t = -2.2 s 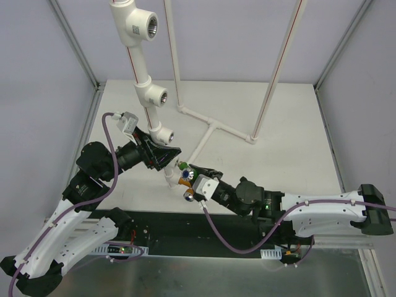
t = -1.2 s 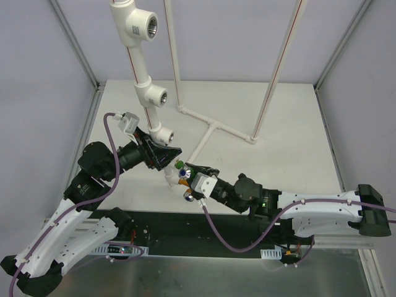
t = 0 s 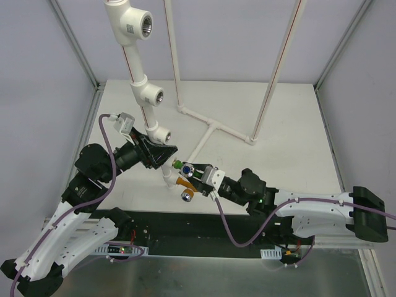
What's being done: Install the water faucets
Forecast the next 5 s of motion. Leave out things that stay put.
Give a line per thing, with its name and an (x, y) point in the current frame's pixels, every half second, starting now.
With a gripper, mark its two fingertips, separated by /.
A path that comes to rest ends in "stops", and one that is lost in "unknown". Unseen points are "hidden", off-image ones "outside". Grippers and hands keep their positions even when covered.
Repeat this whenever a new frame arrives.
green faucet: (188, 170) (189, 169) (189, 167) (189, 165) (190, 164) (192, 165) (193, 167) (195, 168) (198, 169) (200, 170) (205, 172)
robot's right gripper: (179, 170)/(183, 163) (179, 170)/(183, 163) (179, 171)/(183, 164) (178, 171)/(182, 165) (177, 167)/(180, 165) (177, 169)/(180, 169) (179, 167)/(180, 169) (182, 166)/(182, 170) (186, 165)/(184, 170) (191, 165)/(188, 171) (193, 177)/(196, 176)

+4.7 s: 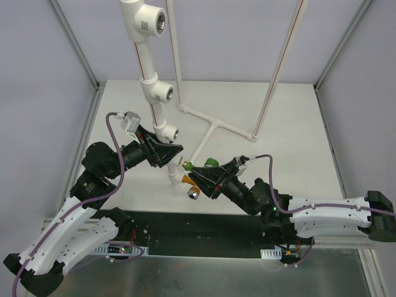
green faucet: (202, 171) (207, 173) (199, 165) (183, 171) (171, 172) (167, 171) (164, 172) (164, 172) (165, 171) (167, 168) (172, 164)
white pipe frame: (189, 84) (189, 84) (169, 84) stops
orange faucet: (194, 186) (194, 186) (175, 187) stops
robot's left gripper: (176, 139)/(183, 145) (175, 139)/(182, 145) (147, 140)/(156, 143) stops
robot's right gripper: (192, 169)/(190, 174) (198, 176)/(203, 170) (196, 166)/(201, 159) (181, 171)/(183, 164) (172, 169)/(174, 163) (167, 168)/(169, 161) (165, 170)/(167, 163) (164, 168)/(166, 161) stops

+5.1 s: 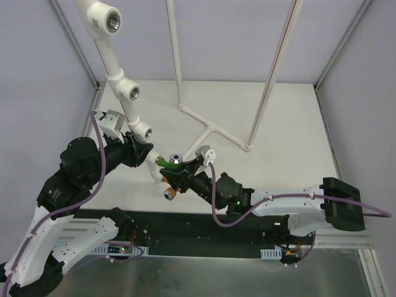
green faucet: (173, 163) (176, 163) (179, 164) (182, 165) stops
robot's right gripper: (162, 168)/(167, 164) (163, 165)/(166, 166) (167, 164)/(168, 168) (171, 163)/(170, 168) (172, 160)/(170, 171) (174, 165)/(172, 175) (184, 172)/(183, 182) (209, 187)/(220, 174) (203, 173)/(213, 154) (188, 179)/(193, 161) (182, 167)/(183, 161)

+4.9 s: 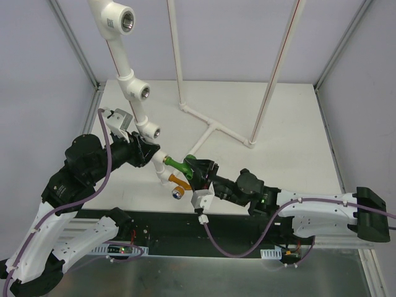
robot's right gripper: (182, 169)/(185, 160) (180, 169)/(183, 163) (177, 173)/(181, 169) (177, 170)/(177, 173) (189, 171)/(186, 178) (213, 174)/(218, 172) (209, 176)/(218, 160) (186, 183)/(188, 167) (177, 171)/(178, 164) (173, 171)/(177, 164) (174, 167)/(176, 168)

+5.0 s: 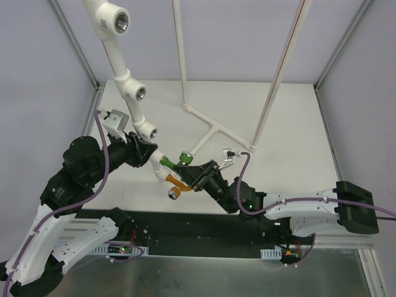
green faucet: (178, 164) (179, 165) (179, 166) (179, 166) (179, 166) (179, 166) (176, 169) (177, 174) (181, 179) stops
white pipe frame: (174, 84) (175, 85) (175, 85) (175, 85) (175, 85) (175, 85) (176, 86) (180, 88) (186, 91) stops
orange faucet: (178, 186) (178, 186) (178, 186) (178, 186) (178, 186) (178, 186) (177, 187) (179, 191) (184, 195) stops
robot's left gripper: (151, 141)/(158, 145) (151, 141)/(159, 145) (152, 142)/(159, 145) (152, 142)/(159, 145) (152, 142)/(159, 145) (152, 142)/(159, 146) (152, 142)/(159, 146) (153, 144)/(160, 148) (157, 147)/(164, 151) stops
robot's right gripper: (174, 167)/(176, 168) (170, 176)/(172, 180) (189, 186)/(193, 184) (206, 185)/(216, 166) (190, 178)/(195, 159) (177, 174)/(180, 158) (172, 170)/(177, 163) (168, 177)/(173, 174) (176, 178)/(177, 179) (191, 173)/(186, 182) (215, 175)/(231, 168)

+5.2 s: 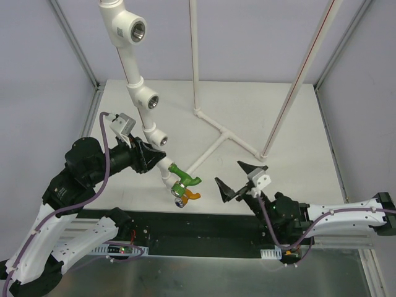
green faucet: (183, 179) (183, 179) (182, 179) (180, 178) (180, 174) (185, 172) stops
robot's right gripper: (216, 178)/(238, 162) (196, 183)/(205, 159) (187, 193)/(186, 174) (177, 180)/(177, 175) (176, 176)/(182, 169) (181, 170)/(182, 173) (199, 173)/(197, 181) (209, 183)/(225, 163) (189, 185)/(192, 165) (186, 170)/(188, 162) (183, 180)/(189, 171)

